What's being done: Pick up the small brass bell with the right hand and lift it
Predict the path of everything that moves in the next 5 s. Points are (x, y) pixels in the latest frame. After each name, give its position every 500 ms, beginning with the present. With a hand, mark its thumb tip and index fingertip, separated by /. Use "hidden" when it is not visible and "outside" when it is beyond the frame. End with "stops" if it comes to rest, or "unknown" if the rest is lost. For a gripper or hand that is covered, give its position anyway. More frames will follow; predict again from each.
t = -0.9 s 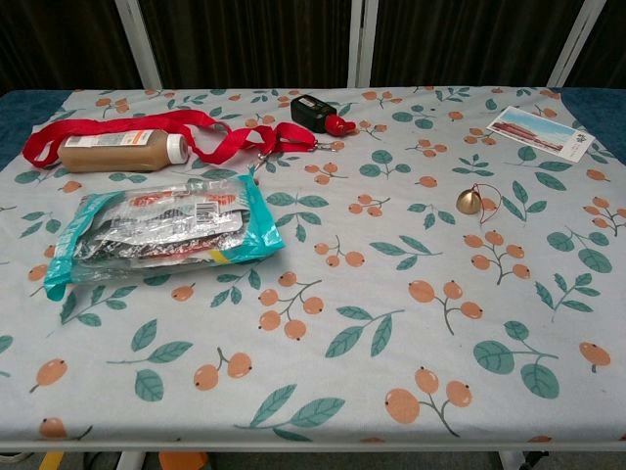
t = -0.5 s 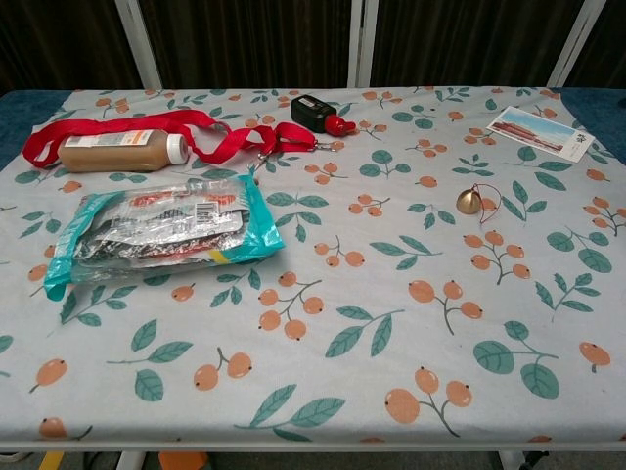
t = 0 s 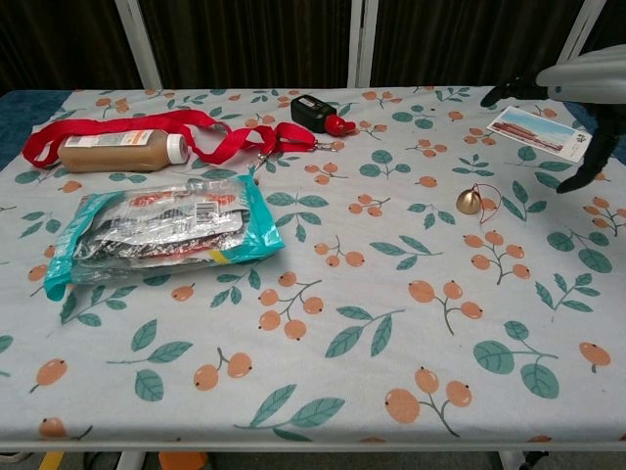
right robot hand: (559, 190)/(483, 104) (499, 192)/(422, 122) (497, 199)/(433, 143) (488, 198)/(442, 161) (483, 195)/(449, 169) (480, 194)/(457, 175) (481, 194)/(464, 179) (481, 194)/(467, 181) (477, 194)/(466, 184) (474, 193)/(469, 190) (477, 193)/(472, 191)

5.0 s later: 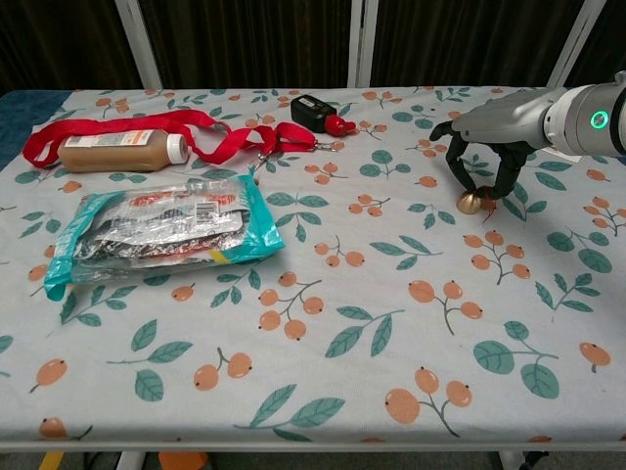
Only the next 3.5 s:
small brass bell: (469, 202) (463, 171) (448, 97) (458, 73) (483, 130) (497, 198) (491, 212) (487, 211)
right robot hand: (477, 193)/(472, 191) (471, 161)/(466, 158) (462, 87)/(456, 83) (471, 65)/(466, 59) (496, 121)/(491, 117) (506, 187)/(501, 185) (500, 204)/(494, 199) (503, 209)/(489, 198)

